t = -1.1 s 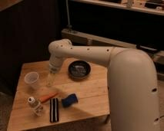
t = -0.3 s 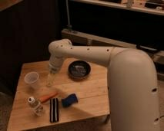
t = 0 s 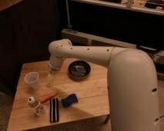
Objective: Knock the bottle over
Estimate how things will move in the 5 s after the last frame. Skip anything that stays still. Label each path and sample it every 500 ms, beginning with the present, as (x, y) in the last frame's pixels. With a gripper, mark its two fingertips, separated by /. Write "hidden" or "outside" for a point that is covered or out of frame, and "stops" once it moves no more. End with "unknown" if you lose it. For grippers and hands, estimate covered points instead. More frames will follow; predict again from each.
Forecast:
robot's right gripper: (47, 86)/(50, 71) (47, 86)/(50, 71) (47, 86)/(50, 71) (41, 88)/(40, 74) (26, 90)/(24, 85) (13, 96)/(12, 95) (18, 100)/(17, 99) (17, 107)/(15, 106) (15, 114)/(14, 113) (21, 112)/(20, 111) (25, 107)/(24, 106)

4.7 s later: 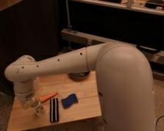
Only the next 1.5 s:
clear plastic bottle with white cap: (36, 107) (38, 105) (42, 103) (57, 94)
robot's right gripper: (23, 110)/(22, 109) (26, 106)/(25, 104) (31, 101)/(31, 99) (44, 94)/(44, 93)

